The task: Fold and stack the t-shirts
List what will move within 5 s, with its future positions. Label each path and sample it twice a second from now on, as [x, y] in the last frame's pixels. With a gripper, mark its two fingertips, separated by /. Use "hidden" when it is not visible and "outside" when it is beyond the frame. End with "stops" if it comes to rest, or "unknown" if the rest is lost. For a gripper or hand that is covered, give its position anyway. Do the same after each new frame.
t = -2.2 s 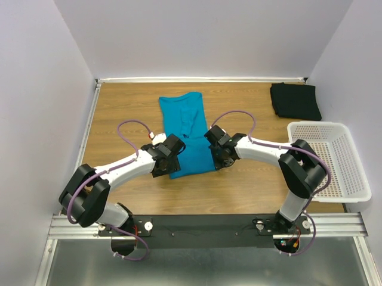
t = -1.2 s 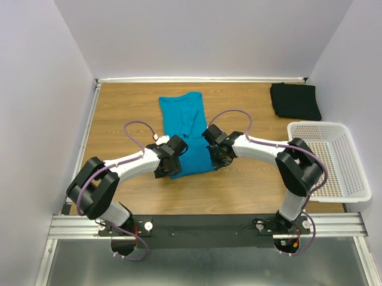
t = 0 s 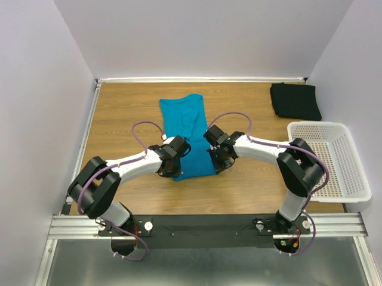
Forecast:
teal t-shirt: [189, 138] [197, 156] [196, 147] [194, 142] [192, 138] [192, 135] stops
robot's left gripper: [176, 177]/[176, 177] [182, 203]/[182, 203] [174, 155]/[174, 155] [172, 139]/[172, 139] [171, 133]/[171, 133] [172, 126]/[172, 126] [165, 127]/[175, 126] [151, 123]/[165, 119] [148, 140]/[161, 136] [170, 123]/[175, 122] [178, 119]/[179, 119]
robot's right gripper: [218, 173]/[218, 173] [234, 193]/[234, 193] [220, 140]/[220, 140] [216, 128]/[216, 128] [214, 127]/[214, 127] [216, 133]/[216, 133] [215, 129]/[222, 128] [191, 124]/[199, 121] [194, 124]/[201, 123] [201, 115]/[205, 115] [213, 121]/[215, 121]

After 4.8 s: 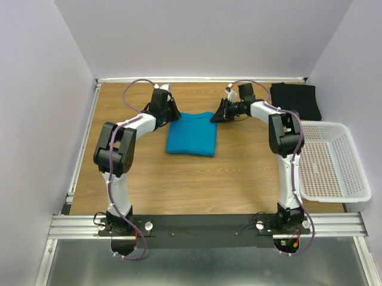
teal t-shirt: [192, 133] [194, 132] [195, 133] [197, 134] [198, 134] stops
robot's left gripper: [178, 116]/[180, 115] [171, 118]/[176, 116] [175, 130]/[179, 129] [176, 145]/[178, 144] [155, 133]/[167, 129] [139, 143]/[154, 137] [150, 143]/[162, 139] [180, 142]/[182, 141] [175, 144]/[186, 141] [211, 137]/[223, 143] [221, 146]/[229, 154]
robot's right gripper: [211, 121]/[212, 121] [215, 119]/[216, 120] [201, 133]/[203, 134] [209, 149]/[210, 149] [190, 142]/[190, 142] [180, 154]/[180, 154] [187, 144]/[188, 145] [213, 154]/[214, 154] [219, 144]/[224, 146] [246, 128]/[262, 134] [254, 135]/[271, 144]

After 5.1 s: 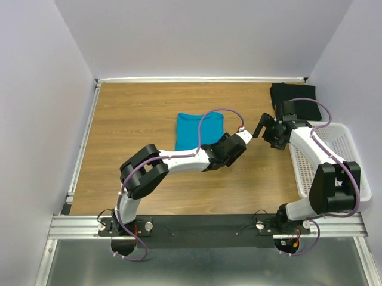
teal t-shirt: [200, 136] [199, 135] [199, 135] [198, 133] [199, 133] [203, 132] [221, 123] [254, 107] [275, 98] [286, 94] [290, 94]
robot's left gripper: [221, 148]/[229, 156] [220, 154]/[227, 161] [219, 154]/[219, 154] [218, 149]/[218, 149] [218, 149]/[218, 149] [219, 148]/[221, 149] [180, 122]/[198, 124] [153, 135]/[171, 135] [153, 137]/[171, 136] [153, 139]/[171, 138] [153, 141]/[170, 140]
robot's right gripper: [254, 137]/[270, 145] [252, 139]/[268, 147] [247, 139]/[262, 148] [234, 134]/[244, 146] [217, 127]/[223, 139] [209, 138]/[209, 138] [229, 119]/[229, 119] [268, 100]/[268, 100] [281, 84]/[281, 84] [299, 84]/[299, 84] [299, 93]/[300, 93]

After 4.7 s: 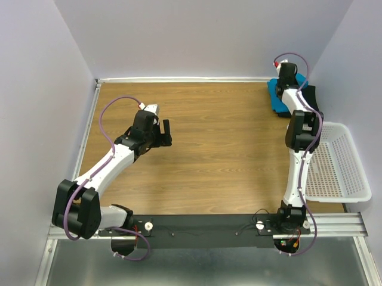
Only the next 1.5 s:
robot's left gripper: [153, 140]/[171, 139] [153, 142]/[170, 141] [151, 140]/[169, 140] [126, 124]/[146, 119]
robot's right gripper: [297, 89]/[298, 89] [298, 94]/[305, 91] [307, 94]/[320, 89] [334, 68]/[358, 73]

